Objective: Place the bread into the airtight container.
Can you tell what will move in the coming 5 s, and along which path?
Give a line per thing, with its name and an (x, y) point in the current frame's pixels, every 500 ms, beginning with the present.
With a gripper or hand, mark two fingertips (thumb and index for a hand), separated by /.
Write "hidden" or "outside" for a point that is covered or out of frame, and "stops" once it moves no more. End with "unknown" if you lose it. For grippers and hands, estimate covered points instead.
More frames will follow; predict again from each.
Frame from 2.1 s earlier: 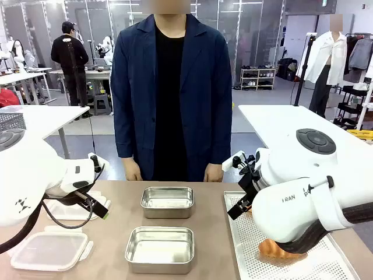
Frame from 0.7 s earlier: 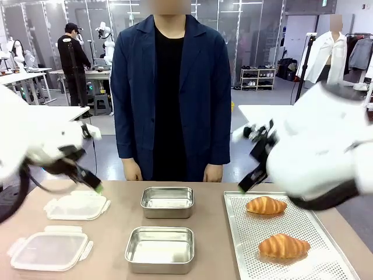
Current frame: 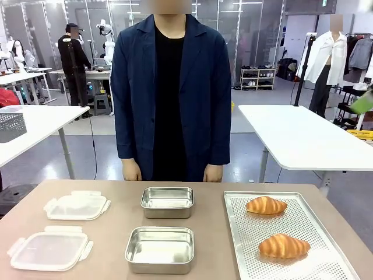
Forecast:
robot's right gripper: outside/(353, 111) outside outside outside (332, 148)/(344, 177) (311, 187)/(319, 214) (304, 198)/(311, 224) (303, 198)/(309, 224) (296, 200)/(303, 226) (289, 214)/(297, 239) (286, 224)/(293, 248)

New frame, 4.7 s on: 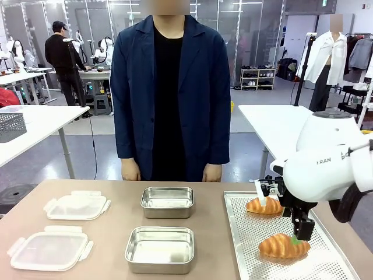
large croissant: (284, 246) (284, 246) (284, 246) (283, 246) (285, 239) (261, 227) (228, 220) (189, 225) (169, 234) (165, 245) (163, 249)
robot's right gripper: (287, 218)/(295, 243) (285, 228)/(292, 252) (282, 234)/(288, 258) (280, 240)/(284, 256) (281, 238)/(284, 250) (271, 225)/(274, 236) (222, 216)/(222, 228) (183, 223)/(180, 234) (170, 231)/(166, 243) (168, 231)/(161, 251) (168, 225)/(161, 247)

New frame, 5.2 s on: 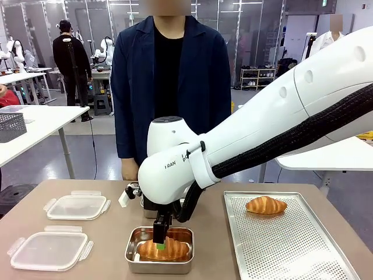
large clear plastic lid: (50, 250) (50, 250) (50, 250) (50, 250) (50, 250) (50, 250) (50, 246) (105, 197) (146, 225) (160, 245) (160, 246)
human hand on the left: (139, 181)/(135, 187) (140, 181)/(135, 187) (140, 181)/(135, 187) (140, 181)/(135, 187) (140, 181)/(136, 187) (72, 191)/(63, 195) (29, 230)/(20, 238) (66, 195)/(75, 204) (111, 221)/(109, 228) (145, 228)/(139, 250) (142, 216)/(138, 243)
human hand on the right: (204, 182)/(208, 188) (205, 182)/(209, 188) (205, 182)/(209, 188) (205, 182)/(209, 188) (205, 182)/(209, 188) (138, 177)/(137, 188) (89, 224)/(88, 239) (142, 191)/(141, 202) (184, 220)/(189, 226) (177, 226)/(175, 245) (188, 210)/(182, 234)
robot's right gripper: (168, 226)/(161, 248) (168, 226)/(160, 248) (168, 226)/(160, 248) (188, 190)/(179, 212) (257, 162)/(244, 180) (304, 168)/(297, 188) (306, 170)/(302, 192) (284, 172)/(285, 191) (281, 167)/(280, 185) outside outside

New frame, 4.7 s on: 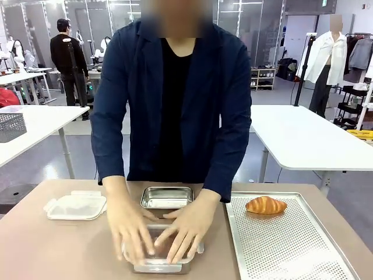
human hand on the left: (157, 220)/(152, 253) (132, 213)/(128, 236) (106, 205)/(104, 219) (104, 193)/(101, 199) (118, 178)/(113, 179) (146, 180)/(142, 184) (158, 179)/(154, 184) (170, 178)/(167, 183) (160, 177)/(157, 182) (150, 176)/(147, 181) (143, 177)/(140, 181)
human hand on the right: (164, 216)/(156, 245) (203, 206)/(199, 227) (242, 196)/(242, 209) (240, 179)/(241, 186) (210, 155)/(212, 159) (188, 181)/(193, 185) (201, 180)/(205, 184) (214, 179)/(217, 183) (210, 180)/(213, 184) (206, 180)/(210, 185) (204, 180)/(208, 184)
robot's right gripper: outside outside outside outside outside outside (303, 163)/(307, 188) (279, 173)/(288, 196) (279, 172)/(288, 195) (276, 177)/(284, 200) (268, 184)/(275, 204)

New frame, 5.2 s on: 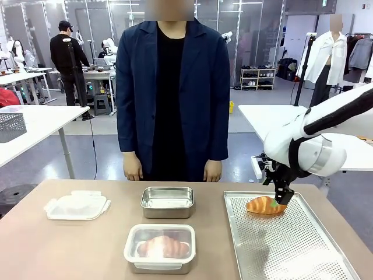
small croissant: (266, 205) (266, 205) (266, 205) (260, 189) (233, 179) (198, 181) (168, 187) (168, 195) (170, 204) stops
human hand on the right: (205, 179)/(208, 184) (201, 180)/(205, 184) (201, 180)/(205, 184) (201, 179)/(204, 183) (200, 178)/(204, 183) (199, 178)/(202, 183) (196, 179)/(200, 184) stops
robot's right gripper: (266, 186)/(273, 205) (263, 194)/(270, 212) (263, 200)/(267, 210) (261, 192)/(264, 200) (234, 170)/(235, 179) (188, 169)/(188, 178) (168, 181)/(167, 190) (168, 184)/(166, 201) (167, 181)/(165, 198) stops

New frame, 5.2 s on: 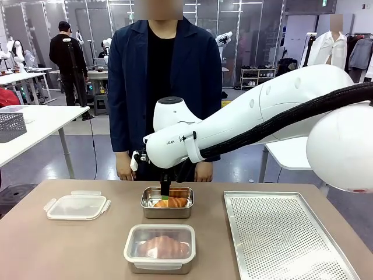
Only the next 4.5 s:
small clear plastic lid: (77, 206) (77, 206) (77, 206) (81, 201) (131, 169) (163, 170) (167, 193) (167, 197) stops
human hand on the left: (135, 178)/(131, 182) (131, 177)/(126, 181) (105, 171)/(107, 175) (67, 189)/(63, 196) (107, 165)/(107, 172) (141, 166)/(138, 175) (141, 191)/(136, 196) (142, 194)/(136, 203) (143, 192)/(136, 206) (144, 191)/(136, 209)
human hand on the right: (195, 180)/(199, 185) (191, 180)/(194, 185) (145, 169)/(143, 177) (117, 189)/(113, 199) (155, 162)/(154, 173) (186, 166)/(190, 172) (191, 191)/(199, 198) (192, 196)/(198, 206) (192, 196)/(194, 210) (191, 196)/(191, 213)
robot's right gripper: (167, 181)/(165, 198) (173, 169)/(169, 185) (231, 127)/(220, 141) (287, 82)/(265, 91) (352, 32)/(317, 37) (349, 34)/(314, 39) stops

